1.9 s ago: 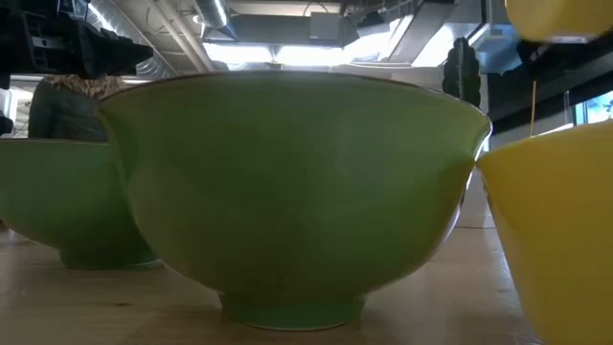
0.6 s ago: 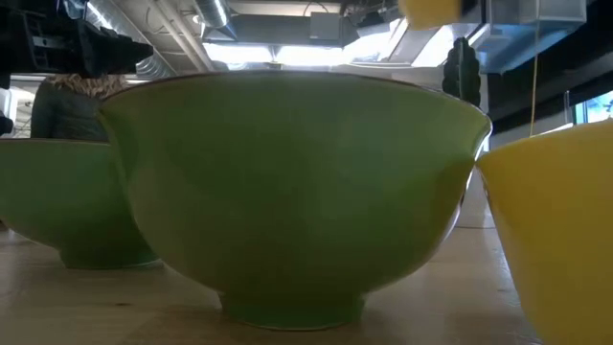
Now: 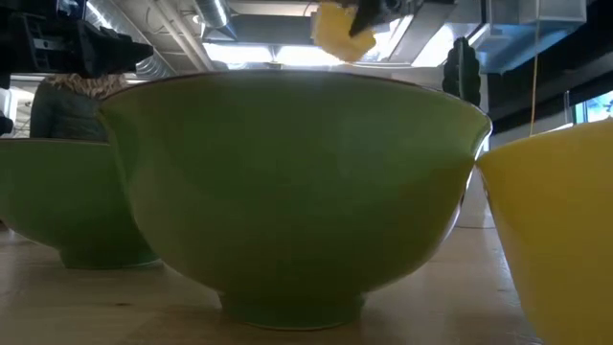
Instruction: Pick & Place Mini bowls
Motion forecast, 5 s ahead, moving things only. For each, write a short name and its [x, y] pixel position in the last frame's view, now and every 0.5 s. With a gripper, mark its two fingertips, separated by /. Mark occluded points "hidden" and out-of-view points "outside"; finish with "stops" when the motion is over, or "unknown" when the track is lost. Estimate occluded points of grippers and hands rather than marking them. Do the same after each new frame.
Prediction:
robot's right gripper: [351, 31]/[351, 31] [360, 107]/[360, 107] [367, 147]/[367, 147] [372, 166]/[372, 166] [372, 172]/[375, 172] [364, 163]/[371, 163] [314, 59]/[317, 65] outside outside outside outside

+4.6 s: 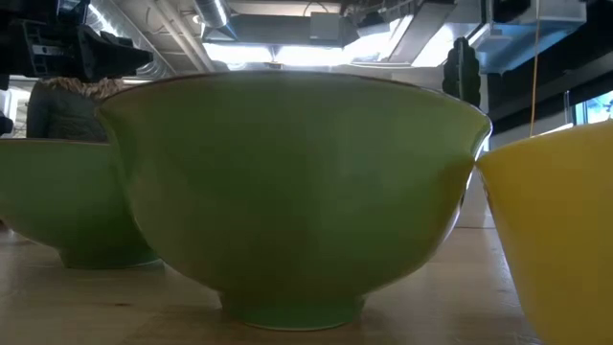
green ceramic bowl: [94, 196] [94, 196] [94, 196] [94, 196] [94, 196] [94, 196] [94, 196] [94, 196] [105, 175] [94, 167] [91, 144]
robot's left gripper: [150, 57]/[150, 57] [150, 57]/[150, 57] [150, 56]/[150, 56] [168, 45]/[168, 45] [223, 39]/[223, 39] [258, 63]/[257, 62] [216, 127]/[187, 122] [189, 172]/[145, 162] [179, 225]/[129, 222] [156, 219]/[149, 218] [170, 196]/[168, 195]
robot's right gripper: outside outside [490, 26]/[489, 26] [490, 26]/[489, 27] [490, 26]/[489, 27] [490, 27]/[489, 27] [490, 32]/[489, 33] stops

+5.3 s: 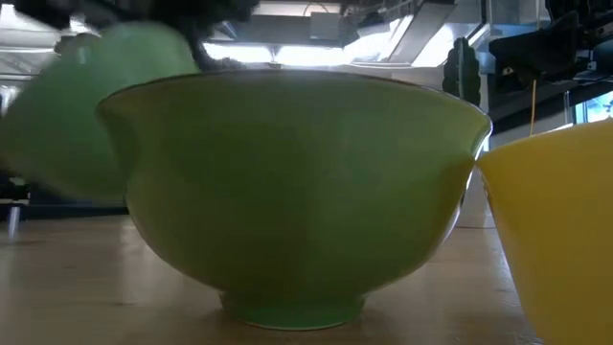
green ceramic bowl: [101, 112] [156, 2] [178, 28] [214, 42] [258, 49] [303, 56] hidden hidden hidden hidden hidden
robot's left gripper: [180, 137]/[180, 137] [194, 5]/[193, 5] [176, 69]/[176, 69] [201, 33]/[200, 32] outside [291, 52]/[291, 52] [297, 108]/[297, 108] [303, 132]/[303, 132] [303, 148]/[303, 148] [308, 146]/[309, 146] [319, 140]/[319, 141]

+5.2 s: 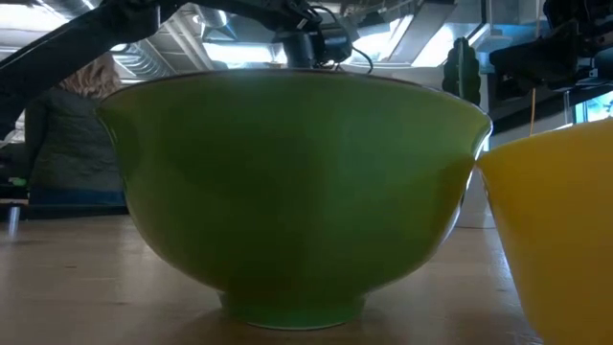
robot's left gripper: [316, 140]/[316, 140] [305, 130]/[305, 130] [292, 129]/[292, 129] [282, 153]/[282, 153] [288, 148]/[288, 148] [294, 138]/[294, 138] [267, 17]/[267, 17] outside [182, 9]/[182, 9] [157, 12]/[157, 12] [145, 31]/[145, 31]

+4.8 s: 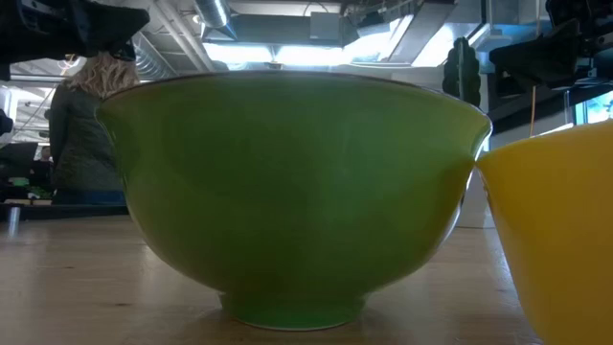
yellow mini bowl: [605, 240] [605, 240] [605, 240] [605, 240] [605, 240] [605, 240] [605, 240] [608, 240] [599, 207] [544, 96] [499, 2]
robot's left gripper: [146, 17]/[146, 17] [140, 26]/[139, 26] [138, 19]/[138, 18] [138, 21]/[138, 21] [140, 27]/[140, 27] [142, 29]/[141, 28] [142, 33]/[141, 33] [142, 34]/[142, 34] [146, 42]/[146, 42] stops
robot's right gripper: [490, 44]/[489, 44] [490, 42]/[489, 43] [469, 15]/[469, 16] outside outside/[479, 20] outside/[486, 122] outside/[510, 182] outside/[523, 239] [582, 248]/[575, 249] [463, 114]/[462, 114] outside

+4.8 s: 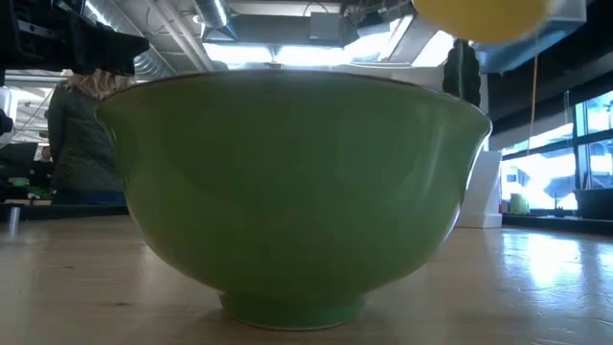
yellow mini bowl: [484, 2] [522, 3] [561, 4] [552, 3] [532, 2] [432, 0] [376, 31] hidden hidden hidden hidden
robot's right gripper: [426, 6]/[426, 7] outside [521, 14]/[521, 15] [518, 29]/[517, 30] [500, 20]/[499, 21] outside [369, 23]/[369, 23] [366, 106]/[366, 106] [364, 147]/[364, 147] [367, 163]/[367, 163] [365, 164]/[365, 164]

